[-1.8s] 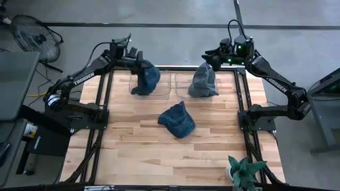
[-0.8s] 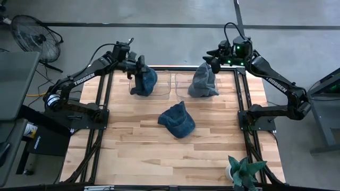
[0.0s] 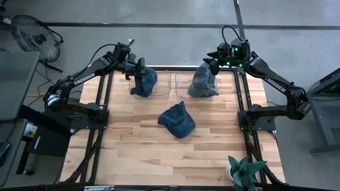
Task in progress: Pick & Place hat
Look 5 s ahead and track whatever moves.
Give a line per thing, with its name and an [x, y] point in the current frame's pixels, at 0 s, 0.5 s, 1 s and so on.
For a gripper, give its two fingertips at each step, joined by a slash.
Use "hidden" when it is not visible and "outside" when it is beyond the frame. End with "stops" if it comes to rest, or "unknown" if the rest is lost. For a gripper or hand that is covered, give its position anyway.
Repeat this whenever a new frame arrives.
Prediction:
robot's left gripper: [149, 72]/[149, 72] [145, 72]/[145, 72] [146, 71]/[146, 71] [148, 74]/[148, 74] [149, 76]/[149, 76] [149, 77]/[149, 77] [149, 78]/[149, 78] [148, 75]/[148, 75] [147, 77]/[147, 76] [145, 73]/[147, 70] [142, 54]/[144, 51]
robot's right gripper: [203, 59]/[207, 55] [203, 59]/[207, 55] [197, 65]/[199, 61] [175, 73]/[175, 67] [160, 72]/[160, 68] [163, 70]/[165, 65] [165, 72]/[167, 67] [169, 72]/[171, 67] [172, 69]/[175, 65] stops

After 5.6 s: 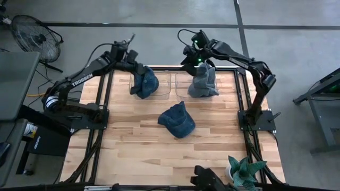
blue denim cap: [177, 120] [177, 120] [177, 120] [177, 120] [177, 120] [177, 120] [177, 120] [176, 120] [174, 120] [168, 119] [168, 106]
robot's left gripper: [148, 69]/[150, 70] [151, 76]/[154, 78] [155, 93]/[158, 96] [159, 111]/[161, 115] [167, 120]/[168, 124] [171, 123]/[172, 127] [171, 123]/[173, 127] [171, 125]/[173, 129] [172, 129]/[174, 132] [180, 114]/[181, 116] [169, 93]/[170, 95]
robot's right gripper: [180, 70]/[181, 65] [190, 73]/[190, 67] [195, 93]/[194, 88] [207, 112]/[205, 105] [201, 132]/[198, 124] [196, 133]/[193, 127] [190, 132]/[189, 125] [189, 129]/[188, 123] [187, 125]/[187, 125] [183, 124]/[183, 123] [183, 111]/[183, 111]

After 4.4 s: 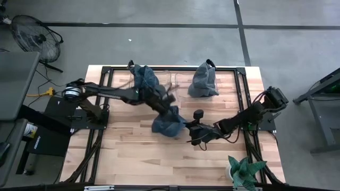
blue denim cap: [169, 121] [166, 110] [174, 93] [177, 89] [175, 90] [176, 89] [176, 90] [177, 91] [177, 91] [177, 92] [179, 97]
robot's left gripper: [180, 121]/[180, 123] [171, 96]/[172, 98] [165, 83]/[165, 84] [158, 71]/[159, 71] [162, 75]/[163, 75] [163, 74]/[163, 73] [163, 76]/[162, 75] [165, 78]/[164, 77] [164, 79]/[164, 79] [167, 84]/[165, 84] [168, 85]/[166, 85]
robot's right gripper: [183, 124]/[183, 124] [182, 114]/[182, 114] [192, 98]/[192, 98] [198, 95]/[198, 95] [197, 95]/[197, 95] [197, 94]/[198, 94] [197, 94]/[197, 94] [198, 95]/[198, 95] [199, 95]/[199, 95] [198, 96]/[198, 95] [201, 99]/[201, 99]

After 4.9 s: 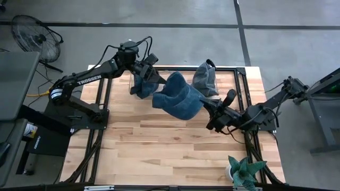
blue denim cap: [179, 97] [179, 98] [179, 98] [179, 97] [180, 97] [182, 98] [179, 97] [169, 86] [164, 74] [157, 71] [158, 72]
robot's left gripper: [168, 84]/[166, 83] [170, 89]/[169, 88] [173, 89]/[171, 88] [170, 91]/[170, 91] [171, 90]/[171, 90] [171, 89]/[171, 89] [171, 89]/[171, 89] [168, 76]/[168, 76] [163, 61]/[163, 61] [159, 58]/[159, 58] [162, 61]/[162, 61]
robot's right gripper: [200, 100]/[200, 100] [200, 101]/[200, 100] [199, 101]/[199, 101] [201, 99]/[201, 99] [200, 100]/[201, 98] [201, 105]/[206, 98] [212, 109]/[218, 101] [219, 105]/[225, 98] [219, 95]/[224, 89] [213, 92]/[218, 87] [216, 88]/[221, 83]

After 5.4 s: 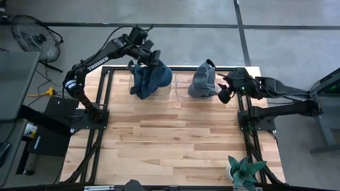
blue denim cap: [158, 75] [155, 78] [153, 80] [154, 82] stops
robot's left gripper: [162, 64]/[162, 64] [155, 64]/[155, 64] [160, 71]/[160, 71] [165, 75]/[165, 75] [165, 74]/[166, 75] [163, 73]/[167, 74] [160, 60]/[164, 62] [163, 56]/[166, 59] [172, 61]/[175, 65] [176, 79]/[177, 83] [144, 76]/[147, 79]
robot's right gripper: [218, 85]/[223, 80] [219, 80]/[224, 75] [219, 80]/[223, 74] [219, 80]/[223, 74] [219, 80]/[223, 75] [218, 83]/[221, 77] [217, 81]/[219, 75] [219, 77]/[221, 72] [217, 81]/[218, 76] stops

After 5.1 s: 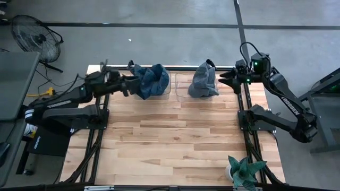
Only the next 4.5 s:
robot's left gripper: [139, 76]/[141, 79] [135, 81]/[137, 83] [134, 82]/[135, 84] [131, 83]/[132, 86] [129, 87]/[130, 90] [127, 89]/[127, 92] [132, 95]/[134, 99] stops
robot's right gripper: [218, 80]/[219, 76] [220, 81]/[222, 77] [222, 86]/[223, 82] [223, 89]/[224, 85] [227, 94]/[227, 89] [230, 94]/[230, 89] [229, 93]/[229, 89] [231, 94]/[230, 89] [232, 104]/[229, 97] [225, 109]/[222, 102]

